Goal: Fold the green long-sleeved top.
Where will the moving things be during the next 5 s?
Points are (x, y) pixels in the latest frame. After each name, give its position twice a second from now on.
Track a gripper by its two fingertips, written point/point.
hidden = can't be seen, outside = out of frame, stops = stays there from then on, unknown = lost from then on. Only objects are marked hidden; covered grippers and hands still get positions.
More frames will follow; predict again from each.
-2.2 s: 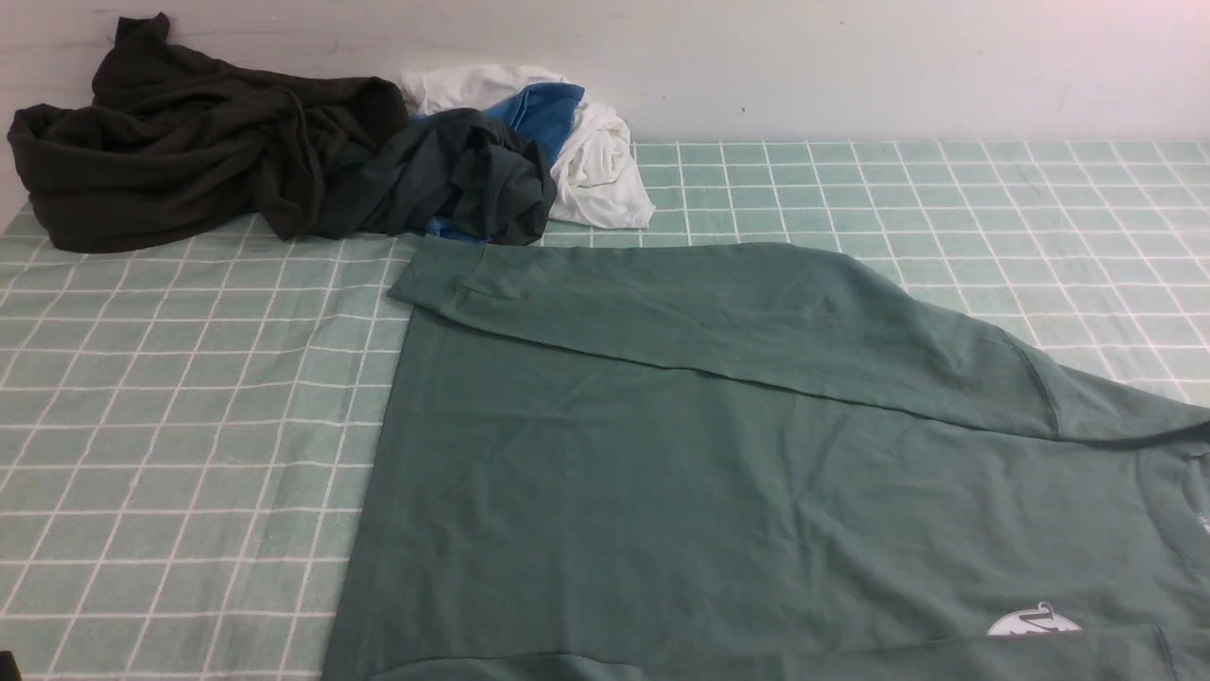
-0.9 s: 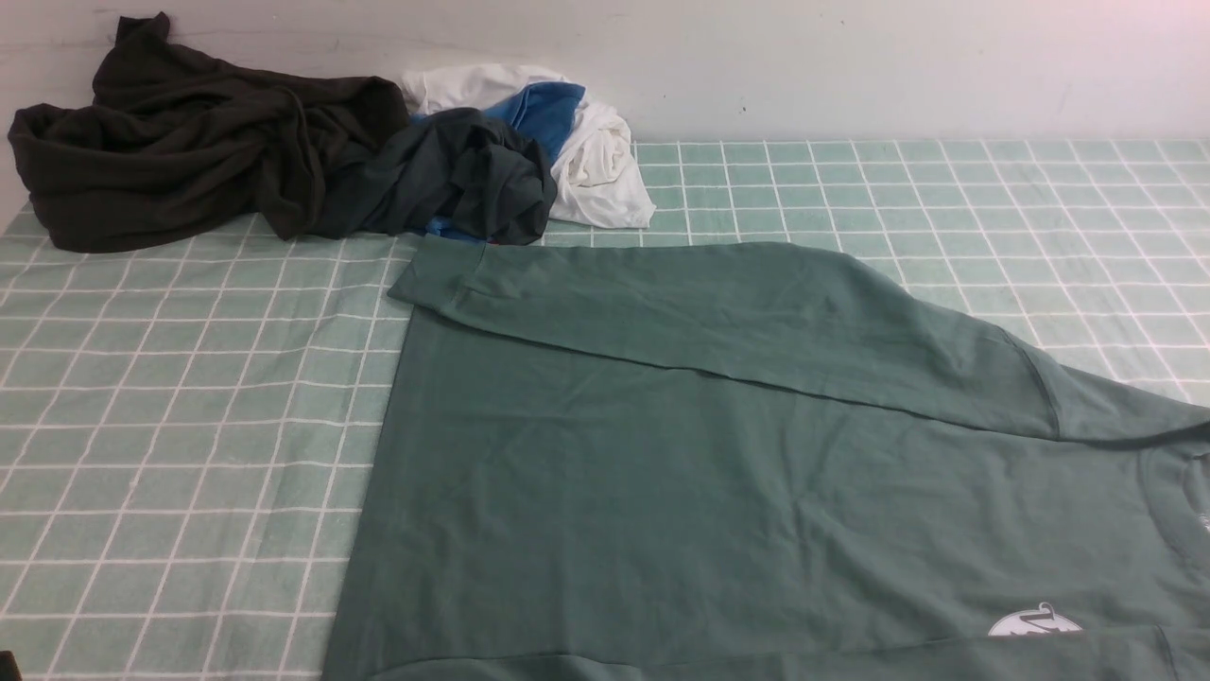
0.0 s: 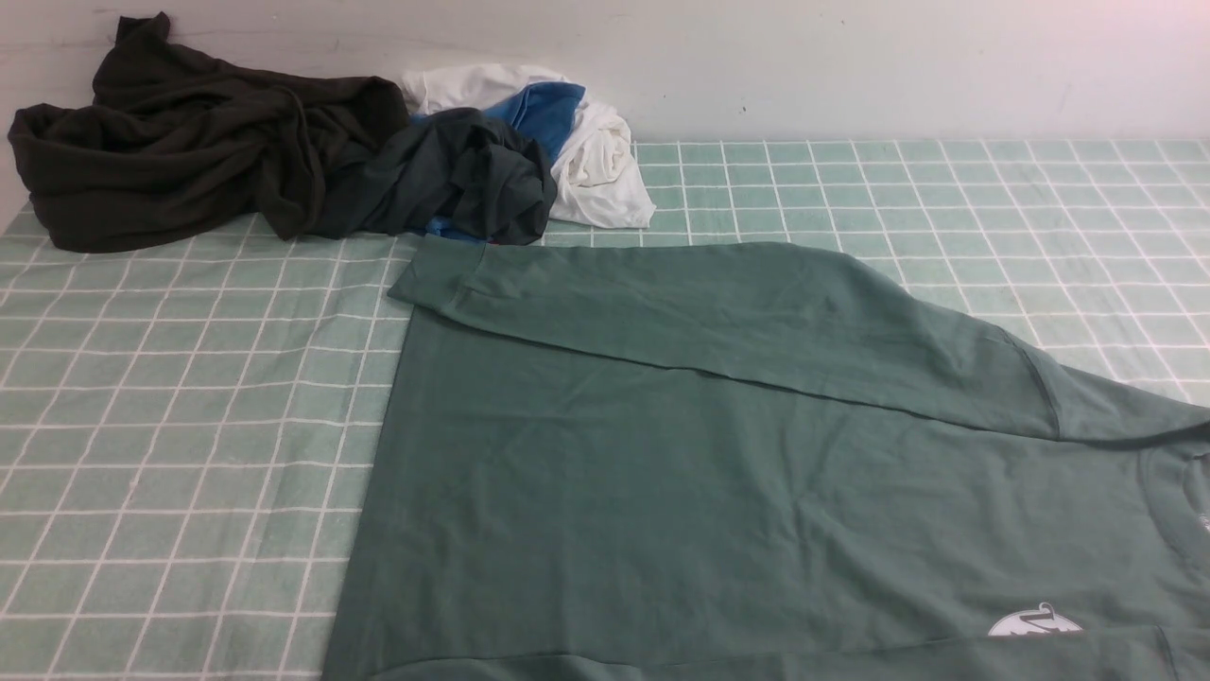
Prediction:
robot's left gripper: outside (68, 662)/(68, 662) (63, 650)/(63, 650) outside (293, 643)/(296, 648) (375, 672)/outside (415, 672)/(417, 675) (499, 367)/(500, 369) (508, 406)/(510, 408) stops
robot's right gripper: outside outside outside outside (1079, 654)/(1079, 654) (1075, 657)/(1075, 657) (1069, 639)/(1069, 639) (1166, 563)/(1166, 563) (1187, 595)/(1192, 594) (1127, 623)/(1202, 626) (1143, 632)/(1163, 633)

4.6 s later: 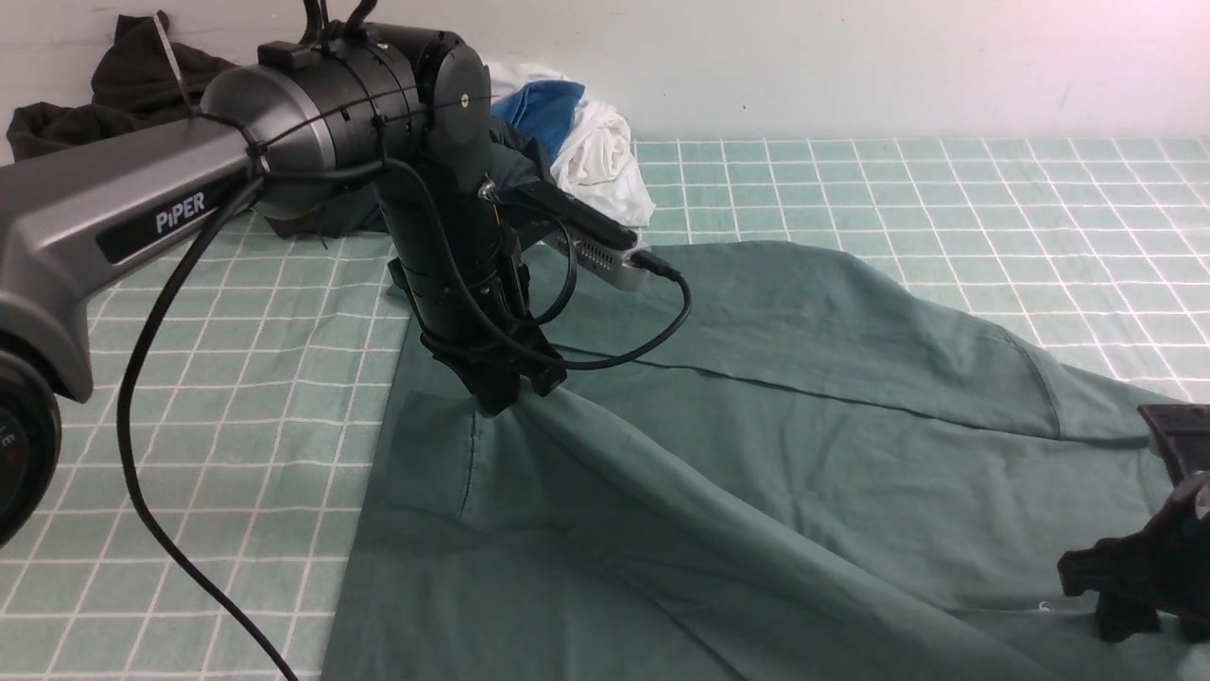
robot's left gripper: (497, 402)/(499, 404) (506, 406)/(507, 407) (531, 372)/(533, 374) (520, 284)/(567, 317) (389, 277)/(450, 285) (403, 282)/(456, 288) (433, 270)/(437, 271) (468, 192)/(476, 194) (447, 262)/(464, 269) (467, 225)/(470, 226) (441, 72)/(445, 73)
robot's right gripper: (1117, 628)/(1191, 631) (1159, 634)/(1165, 634) outside outside (1175, 480)/outside (1154, 482)/outside (1149, 483)/outside (1147, 484)/outside (1144, 481)/outside (1141, 476)/(1208, 479) (1160, 441)/outside

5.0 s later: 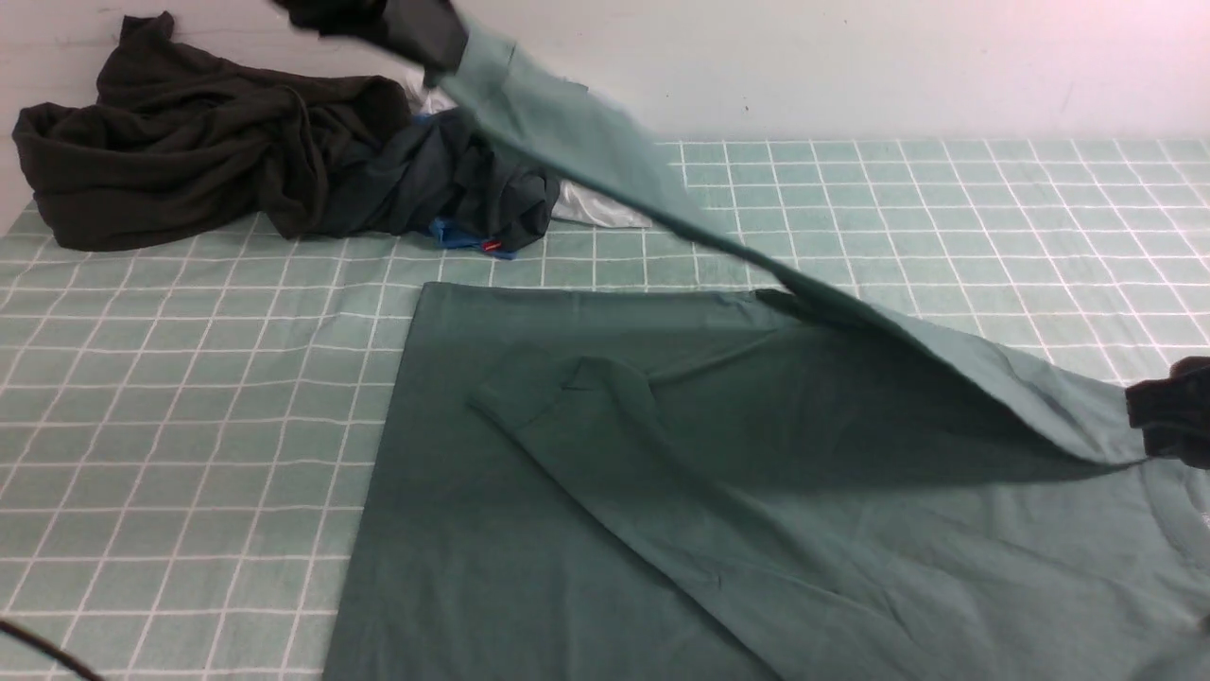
green long-sleeved top: (752, 473) (756, 484) (760, 496) (764, 507) (764, 507) (746, 512) (734, 515) (734, 515) (734, 515) (715, 443) (727, 419)
robot's left gripper: (441, 72)/(445, 73) (349, 608)/(380, 621) outside outside outside outside outside outside outside (293, 364)/(294, 365) (374, 257)/(378, 261)
robot's right gripper: (1160, 441)/outside (1170, 462)/outside (1043, 651)/(1097, 609) (1074, 662)/(1126, 614) (1078, 656)/(1130, 607) outside/(1086, 656) outside outside outside (1005, 356)/(1006, 352) (924, 295)/(928, 289)

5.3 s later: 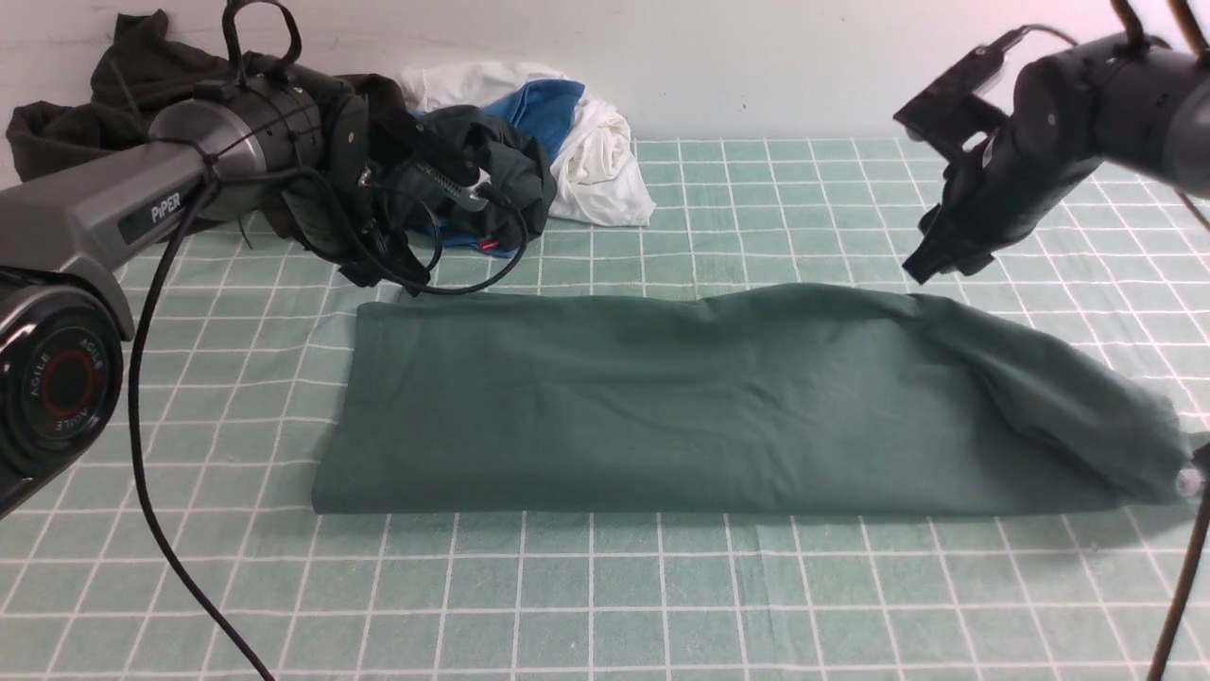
green long-sleeved top: (734, 407) (740, 406) (749, 405) (742, 405) (752, 401) (780, 376) (648, 389) (633, 412) stops
robot's left gripper: (355, 257)/(377, 275) (397, 318)/(414, 328) (424, 351)/(424, 351) (453, 360)/(453, 360) (452, 355)/(452, 355) (339, 76)/(339, 76) (65, 165)/(65, 165) outside outside stops
robot's right gripper: (935, 262)/(962, 240) (936, 437)/(980, 425) outside (1186, 451)/outside (1191, 470)/outside (1146, 146)/(1156, 145) (535, 293)/(543, 289) (509, 346)/(571, 314) (530, 382)/(566, 360) (786, 294)/(787, 294) (1007, 487)/(1007, 487)

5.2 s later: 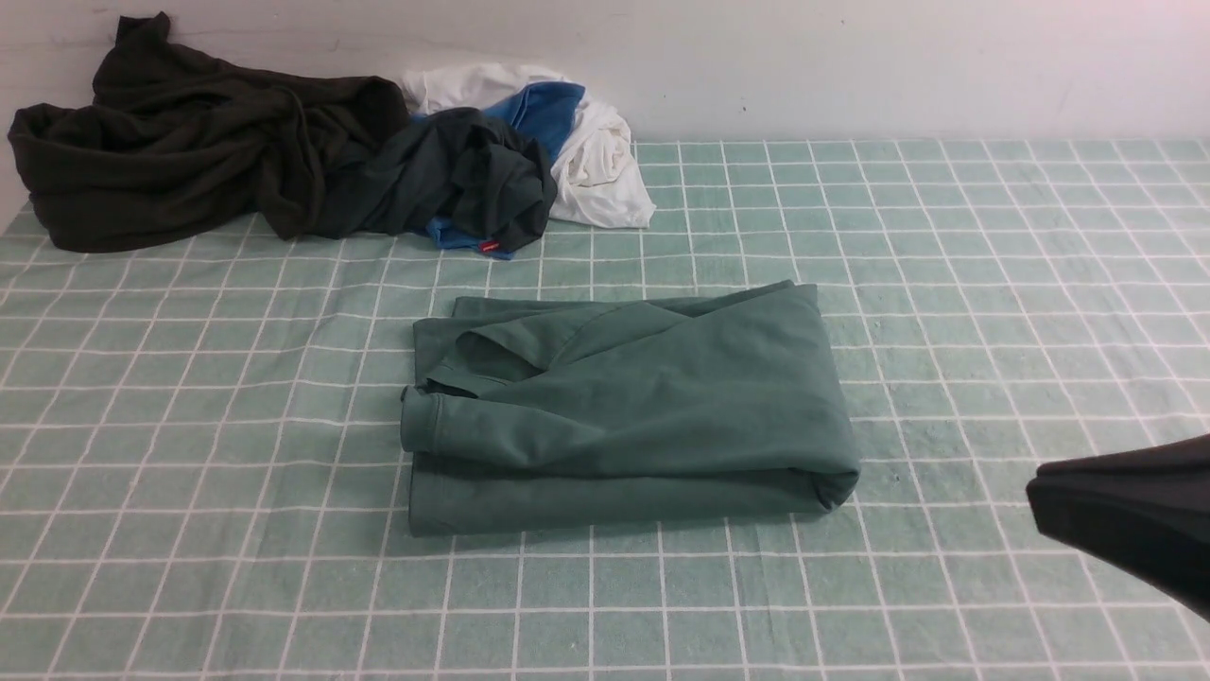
robot's left gripper: outside outside outside outside outside outside (13, 614)/(13, 614) outside stops
robot's right gripper: (1042, 495)/(1043, 494) (1017, 461)/(1017, 461) outside outside stops

